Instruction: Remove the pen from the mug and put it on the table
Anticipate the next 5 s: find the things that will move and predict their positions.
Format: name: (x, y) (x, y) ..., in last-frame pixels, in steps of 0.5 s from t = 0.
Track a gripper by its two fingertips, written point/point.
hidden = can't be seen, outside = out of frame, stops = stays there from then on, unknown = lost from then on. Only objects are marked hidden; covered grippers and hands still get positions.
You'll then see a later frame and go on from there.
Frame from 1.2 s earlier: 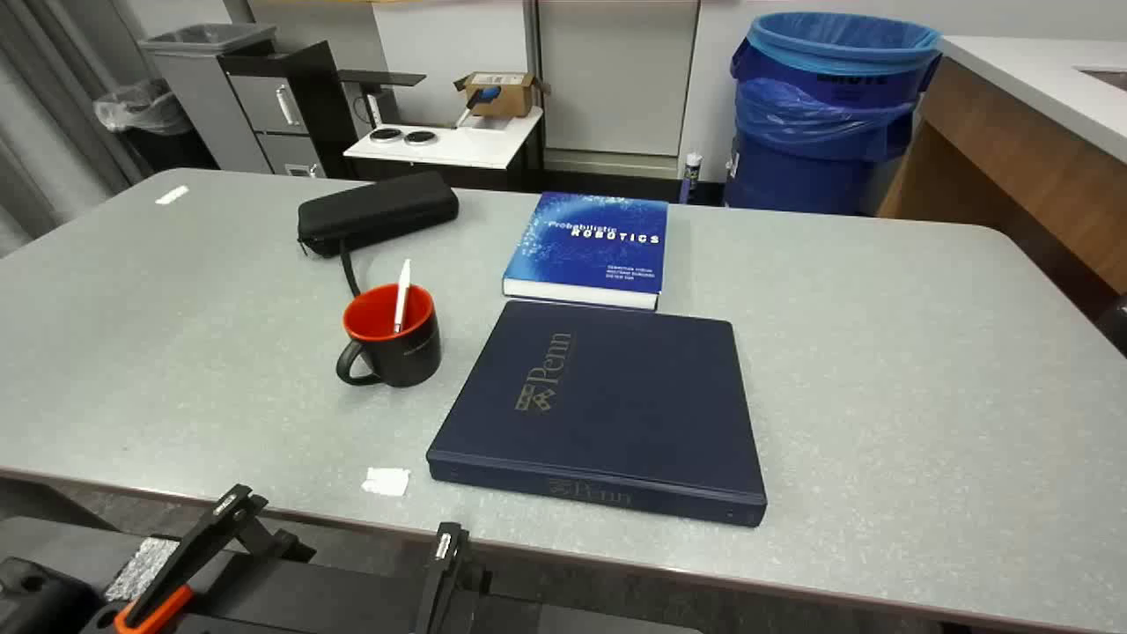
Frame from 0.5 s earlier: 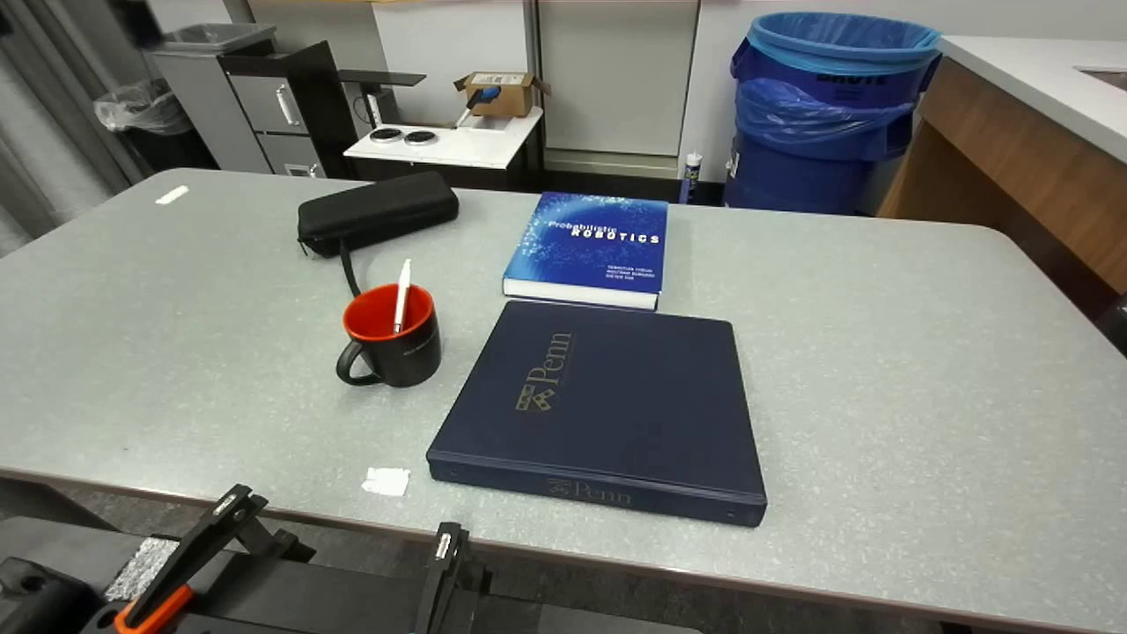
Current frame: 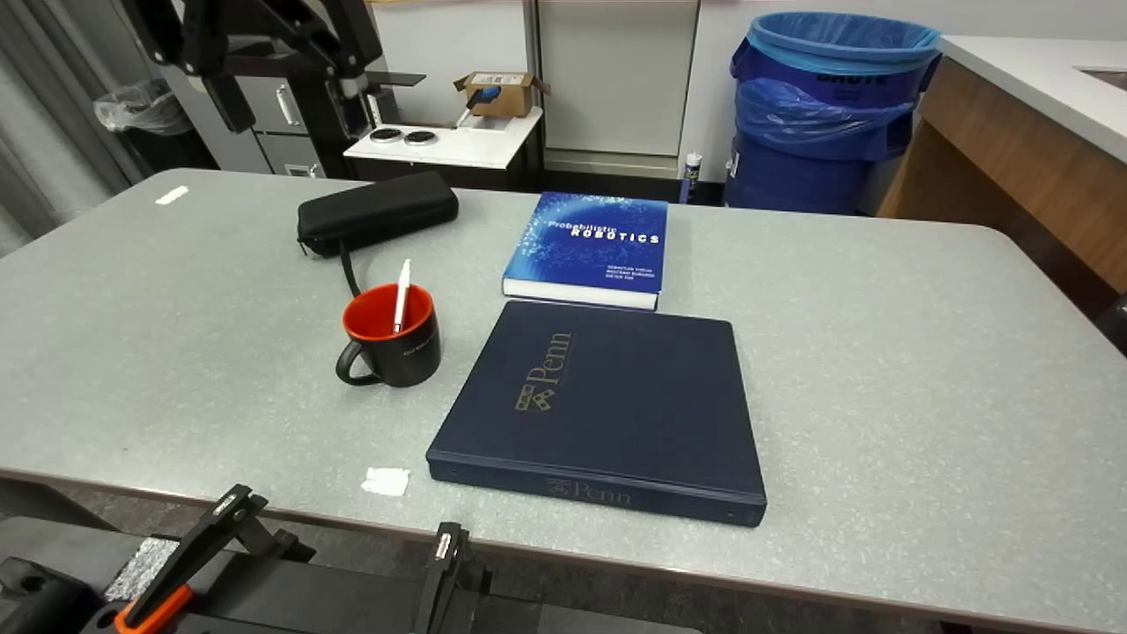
white pen: (400, 317) (400, 317) (400, 317) (400, 317) (400, 317) (398, 317) (360, 266) (318, 212) (292, 235) (288, 313) (316, 338)
gripper: (353, 130)/(247, 127) (363, 154)/(261, 149) (432, 228)/(349, 223) (445, 271)/(373, 265) (437, 271)/(378, 266) (414, 272)/(395, 270) (402, 266)/(398, 266) (348, 166)/(343, 166) (283, 144)/(277, 144) (293, 268)/(288, 267) (342, 293)/(338, 292)

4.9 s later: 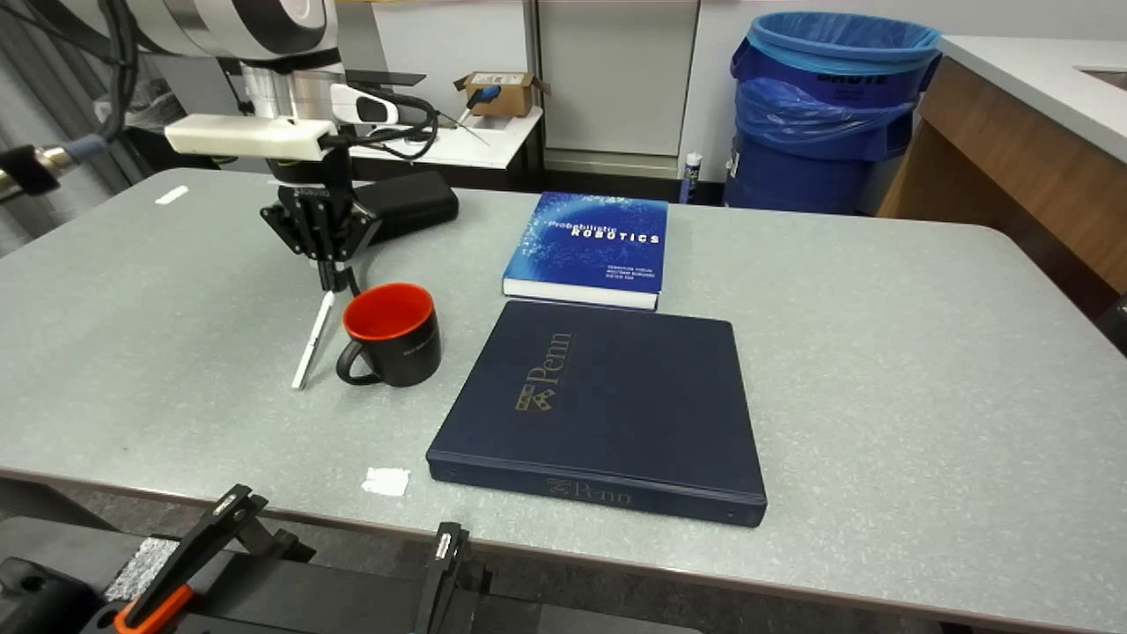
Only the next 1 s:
white pen: (313, 336) (335, 350) (340, 350)
gripper: (336, 291)/(332, 291) (362, 300)/(340, 299) (377, 286)/(319, 285)

